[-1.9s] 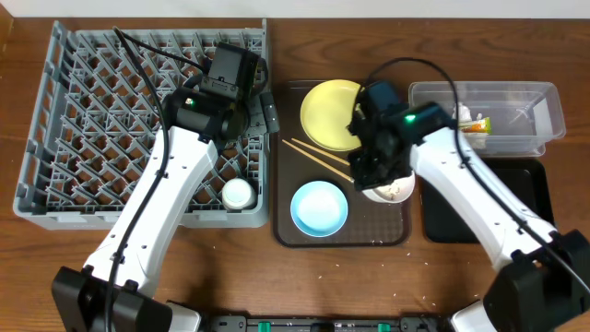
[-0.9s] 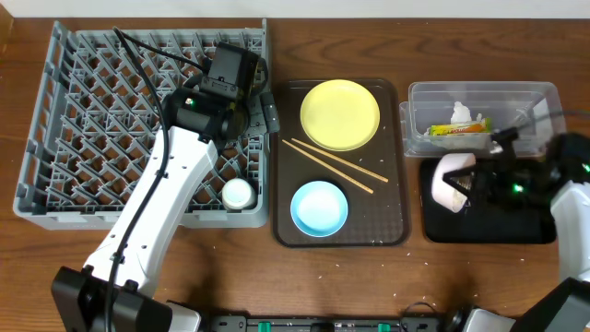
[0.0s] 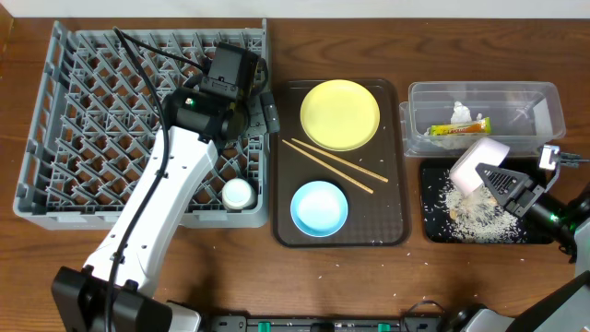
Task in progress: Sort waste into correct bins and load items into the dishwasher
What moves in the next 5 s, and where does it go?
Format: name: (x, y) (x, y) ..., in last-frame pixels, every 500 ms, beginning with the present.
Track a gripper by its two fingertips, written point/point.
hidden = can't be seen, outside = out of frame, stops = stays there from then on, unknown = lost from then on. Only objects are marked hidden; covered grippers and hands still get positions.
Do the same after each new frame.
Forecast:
pale pink bowl: (479, 166) (486, 165) (488, 172) (466, 176) (416, 188) (389, 210) (386, 218) stops
robot's left gripper: (218, 125)/(265, 115) (218, 125)/(265, 115) (218, 125)/(265, 115) (218, 125)/(265, 115) (218, 125)/(265, 115) (218, 125)/(265, 115) (218, 125)/(265, 115) (218, 125)/(265, 115) (218, 125)/(265, 115) (225, 125)/(273, 115) (250, 155)/(290, 147)
robot's right gripper: (479, 167)/(479, 167) (487, 165)/(487, 165) (499, 167)/(499, 167) (488, 174)/(488, 174) (394, 183)/(394, 183) (365, 217)/(365, 217) (359, 221)/(369, 219) (333, 162)/(355, 156) (326, 168)/(349, 164) (331, 174)/(353, 171) (342, 163)/(365, 162)

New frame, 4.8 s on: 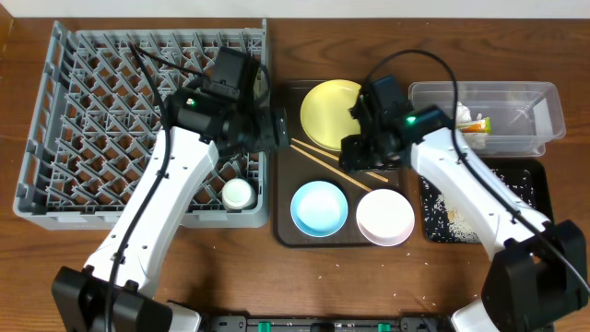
light blue bowl: (319, 208) (319, 208) (319, 208) (319, 208) (319, 208) (319, 208) (318, 208) (314, 206) (322, 172) (288, 131) (235, 75)
robot's left gripper: (242, 145)/(286, 135) (265, 162)/(302, 157) (272, 181)/(307, 177) (283, 192)/(316, 191) (282, 189)/(311, 192) (286, 199)/(305, 201) (281, 204)/(297, 206) (289, 206)/(290, 206) (289, 166)/(291, 166) (252, 121)/(254, 122) (179, 69)/(181, 69)
robot's right gripper: (342, 162)/(365, 161) (340, 160)/(363, 160) (355, 151)/(378, 153) (355, 151)/(378, 152) (355, 151)/(378, 152) (354, 150)/(378, 152) (355, 149)/(377, 150) (381, 114)/(404, 117) (405, 86)/(452, 94) stops

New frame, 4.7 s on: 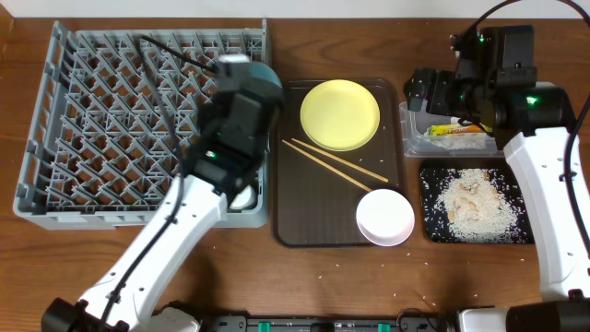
light blue bowl: (254, 90) (219, 62) (200, 46) (201, 45) (203, 45) (215, 51) (227, 58) (235, 64) (238, 69) (238, 81) (235, 85)
robot's left gripper: (212, 89)/(214, 88) (181, 51)/(183, 51) (186, 45)/(187, 45) (185, 45)/(186, 45) (186, 46)/(188, 46) (196, 53)/(198, 53) (211, 57)/(219, 58) (216, 65)/(234, 68) (224, 67)/(248, 68) (232, 76)/(255, 76) (237, 83)/(267, 88)

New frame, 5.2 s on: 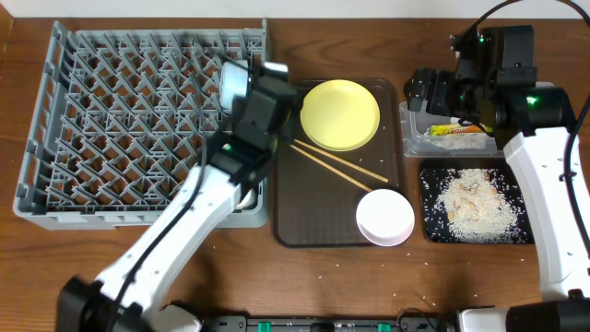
pale pink bowl: (385, 218) (385, 218) (385, 218) (384, 214) (376, 198) (368, 181) (322, 155) (226, 106) (203, 108) (215, 117) (215, 122)
robot's left gripper: (257, 107)/(289, 111) (332, 183)/(361, 181) (340, 197)/(366, 193) (346, 203)/(368, 202) (361, 205)/(369, 205) (360, 198)/(361, 198) (286, 145)/(288, 145) (192, 96)/(193, 96) (187, 111)/(188, 110) (198, 118)/(199, 118) (199, 126)/(200, 126)

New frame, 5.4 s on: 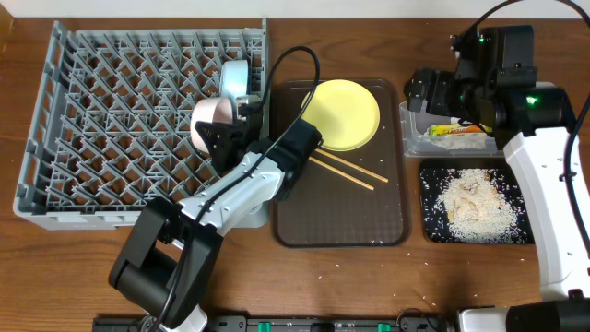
pale pink bowl: (212, 125) (215, 124) (217, 124) (215, 125) (213, 126) (224, 131) (232, 140) hidden hidden hidden hidden
robot's left gripper: (198, 124)/(199, 124) (199, 126)/(201, 125) (200, 126)/(201, 125) (198, 125)/(199, 124) (189, 129)/(190, 128) (206, 135)/(218, 133) (225, 137)/(248, 137) (262, 111)/(294, 110) (292, 88)/(322, 89) (290, 112)/(314, 109) (297, 117)/(318, 115)

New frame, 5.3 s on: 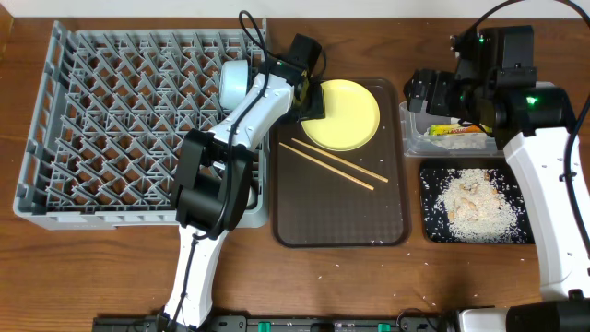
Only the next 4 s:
yellow plate: (339, 114) (345, 114) (351, 114) (362, 112) (360, 110) (358, 96) (287, 45) (239, 52) (197, 73)
robot's left gripper: (298, 114)/(319, 111) (301, 118)/(318, 112) (311, 121)/(327, 116) (326, 122)/(327, 121) (324, 119)/(325, 119) (320, 103)/(321, 102) (249, 48)/(251, 48) (139, 46)/(141, 46) (109, 59)/(111, 58)

